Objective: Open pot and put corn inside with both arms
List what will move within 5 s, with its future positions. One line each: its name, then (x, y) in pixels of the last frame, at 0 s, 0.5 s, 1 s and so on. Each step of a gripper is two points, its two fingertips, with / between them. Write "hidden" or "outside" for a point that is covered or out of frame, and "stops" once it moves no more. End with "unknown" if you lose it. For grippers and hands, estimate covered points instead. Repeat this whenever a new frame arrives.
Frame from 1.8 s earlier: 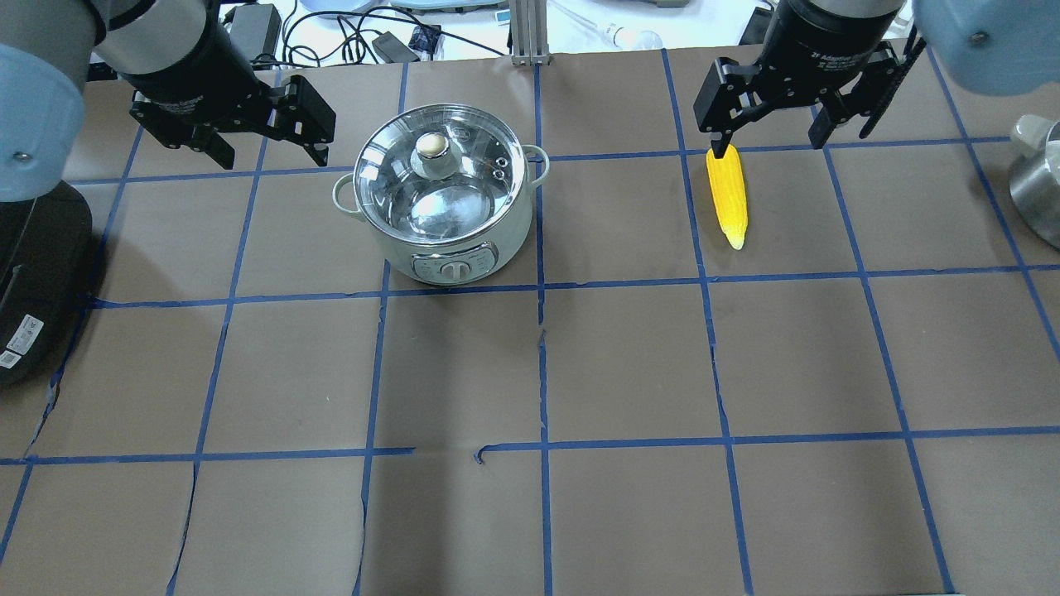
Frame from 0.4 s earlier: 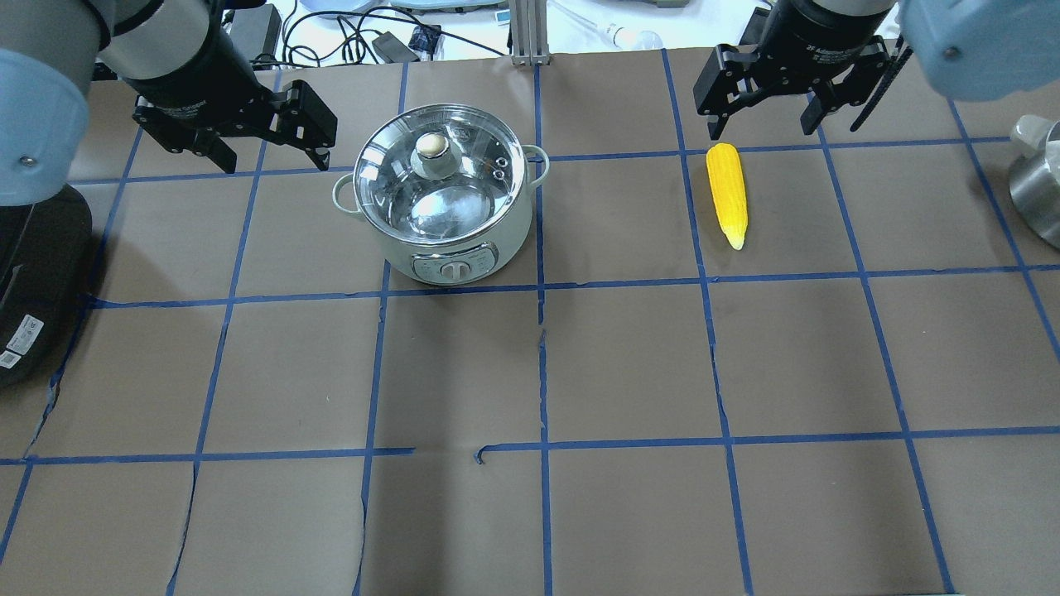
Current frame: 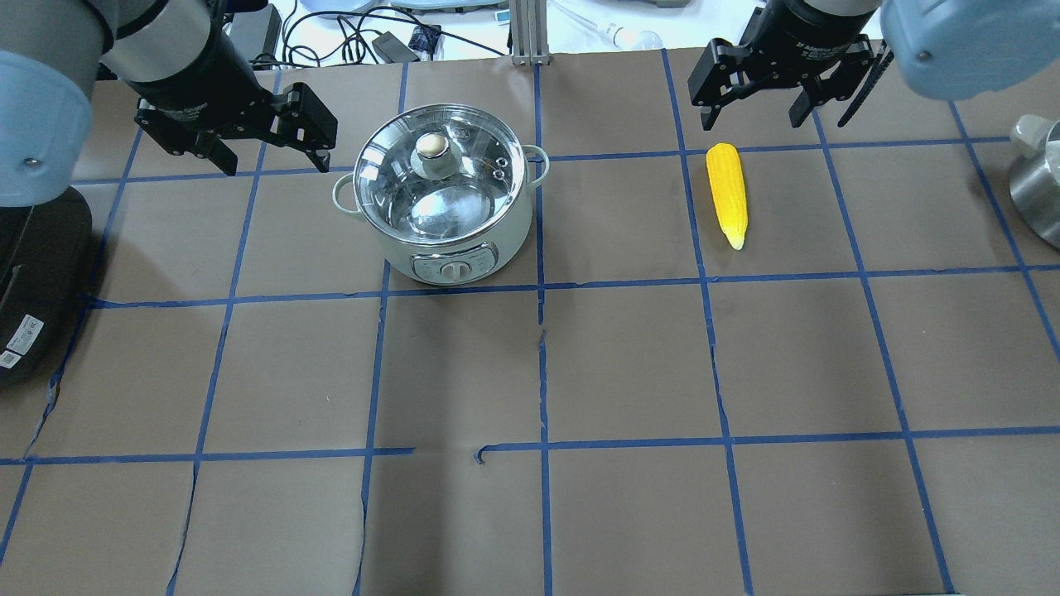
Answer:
yellow corn cob: (727, 195) (727, 195) (727, 195) (727, 195) (727, 195) (727, 195) (727, 195) (727, 195) (731, 188) (733, 163) (719, 140)
robot's left gripper: (240, 169)/(324, 165) (240, 170)/(324, 166) (241, 171)/(325, 167) (251, 170)/(332, 163) (269, 154)/(347, 142) (315, 153)/(388, 140) (359, 156)/(427, 143) (382, 157)/(447, 144) (404, 159)/(467, 147) (412, 161)/(468, 151) (424, 158)/(459, 151)
robot's right gripper: (709, 124)/(789, 121) (709, 125)/(789, 123) (710, 122)/(791, 119) (708, 114)/(787, 111) (692, 120)/(759, 118) (695, 133)/(754, 131) (696, 157)/(751, 156) (704, 183)/(754, 180) (716, 174)/(741, 172) (721, 139)/(741, 138) (704, 113)/(726, 111)

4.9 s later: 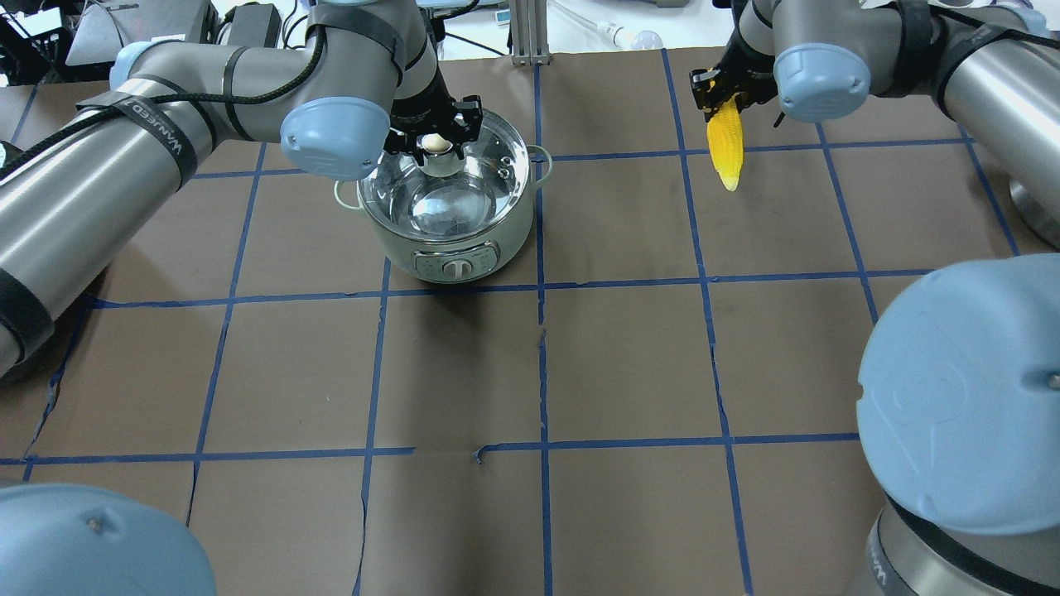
yellow corn cob: (725, 141) (677, 137) (642, 135) (634, 139) (633, 141) (624, 142) (595, 140) (553, 151) (501, 166) (460, 180) (434, 192)
glass pot lid with knob: (442, 172) (441, 172) (441, 172) (441, 172) (440, 172) (436, 163) (406, 148) (336, 152) (275, 166) (239, 188) (215, 209)
robot's left gripper: (424, 159)/(459, 152) (416, 153)/(464, 144) (409, 144)/(458, 136) (410, 143)/(457, 135) (417, 142)/(451, 137) (414, 133)/(445, 128) (386, 113)/(420, 107) (311, 115)/(345, 110) (241, 130)/(274, 126) (205, 152)/(237, 149) (191, 178)/(221, 176)
robot's right gripper: (710, 116)/(731, 115) (666, 102)/(688, 101) (626, 108)/(649, 108) (623, 113)/(645, 112) (622, 114)/(644, 113) (617, 114)/(639, 114) (582, 114)/(606, 115) (555, 123)/(579, 125) (481, 137)/(505, 139) (437, 147)/(460, 149) (433, 165)/(455, 167)

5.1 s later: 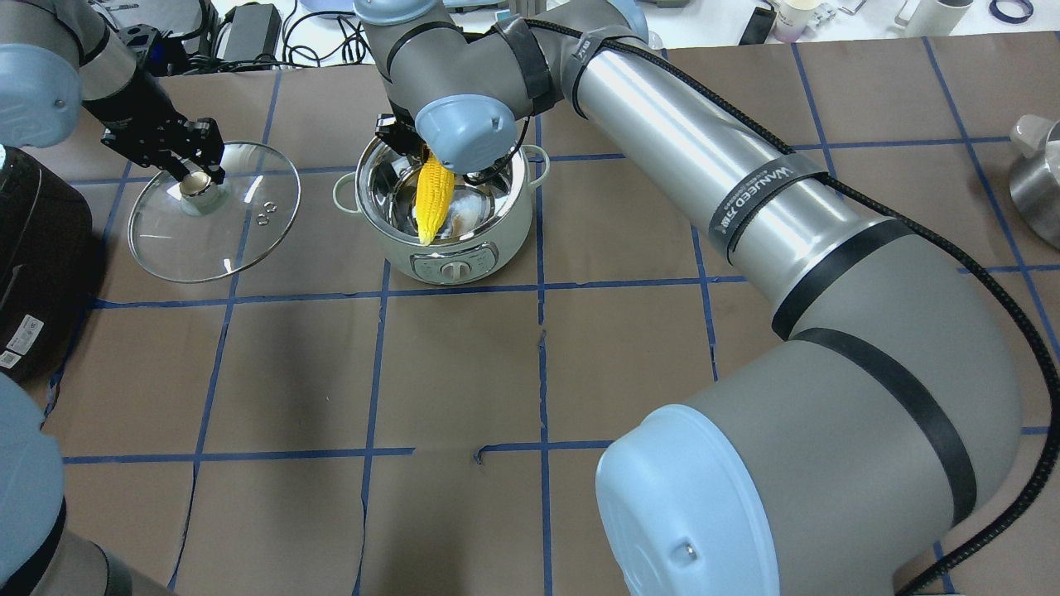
glass pot lid with knob: (214, 212) (226, 235) (234, 265) (234, 283) stops
robot's left gripper: (191, 181)/(221, 179) (204, 208)/(232, 207) (213, 239)/(240, 239) (213, 259)/(240, 259) (211, 261)/(242, 261) (186, 248)/(241, 248) (169, 214)/(232, 214) (161, 184)/(235, 176) (196, 159)/(279, 146) (225, 166)/(310, 155) (234, 177)/(320, 168)
robot's right gripper: (433, 166)/(455, 168) (423, 167)/(458, 170) (407, 154)/(470, 158) (490, 121)/(560, 116) (630, 105)/(709, 95) (683, 151)/(767, 136) (708, 142)/(794, 128) (717, 137)/(804, 123) (717, 140)/(804, 126) (718, 140)/(805, 126) (731, 136)/(818, 125)

